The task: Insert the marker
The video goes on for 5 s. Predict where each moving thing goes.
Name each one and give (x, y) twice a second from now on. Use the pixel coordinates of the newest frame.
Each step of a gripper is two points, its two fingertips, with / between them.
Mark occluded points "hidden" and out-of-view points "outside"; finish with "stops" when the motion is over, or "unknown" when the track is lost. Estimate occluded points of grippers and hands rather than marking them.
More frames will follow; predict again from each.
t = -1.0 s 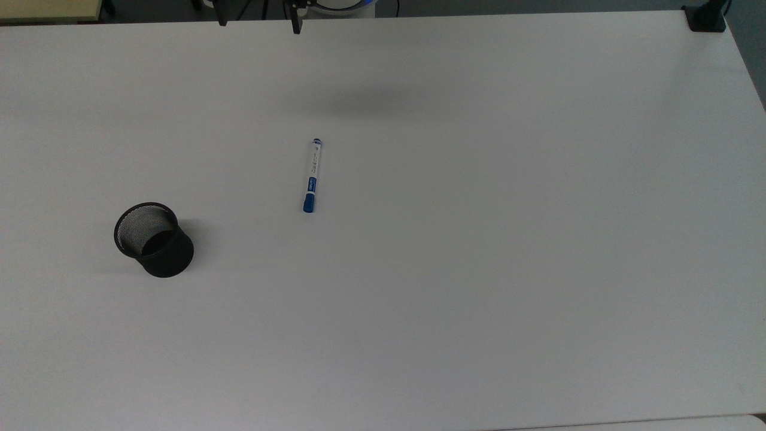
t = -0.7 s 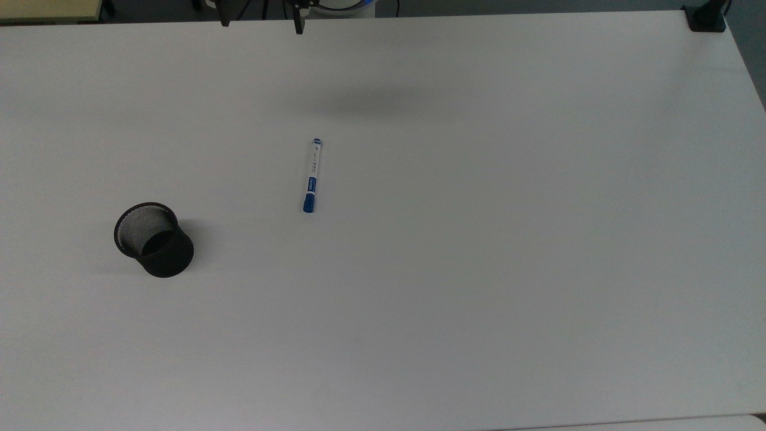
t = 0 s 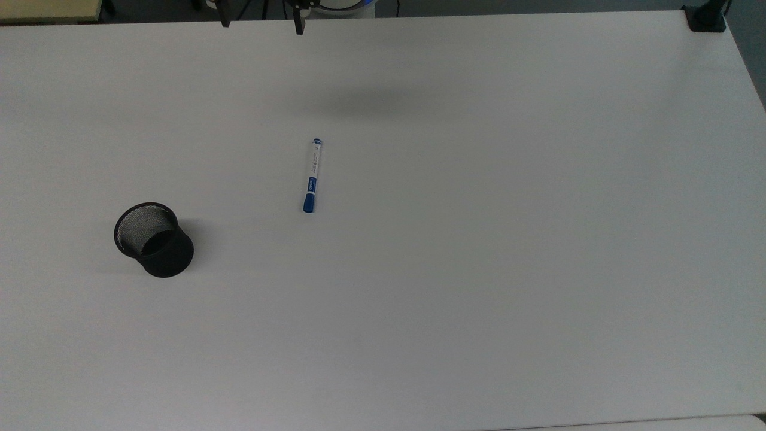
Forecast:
blue and white marker: (312, 176) (312, 176) (312, 176) (312, 176) (312, 176) (312, 176) (312, 175) (293, 169) (214, 163) (143, 188) (117, 218)
gripper: (229, 24)/(296, 29) (229, 24)/(296, 29) (229, 26)/(296, 29) (239, 87)/(303, 88) (285, 163)/(341, 166) (294, 198)/(344, 202) (304, 212)/(333, 215) (288, 209)/(298, 211) (191, 189)/(202, 192) (95, 205)/(107, 209) (72, 242)/(84, 246)

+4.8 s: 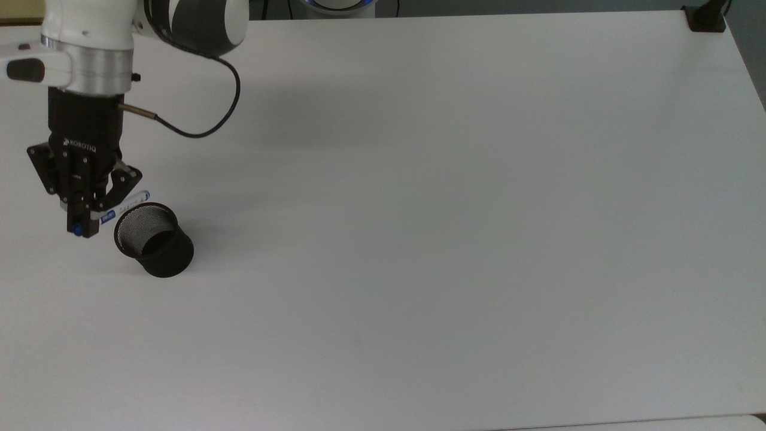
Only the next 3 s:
blue and white marker: (114, 212) (125, 232) (139, 244) (152, 241) stops
gripper: (76, 230)/(88, 233) (76, 258)/(88, 262) (106, 268)/(118, 271) (108, 264)/(138, 270) (85, 218)/(152, 232) (182, 86)/(250, 98) (242, 30)/(306, 43)

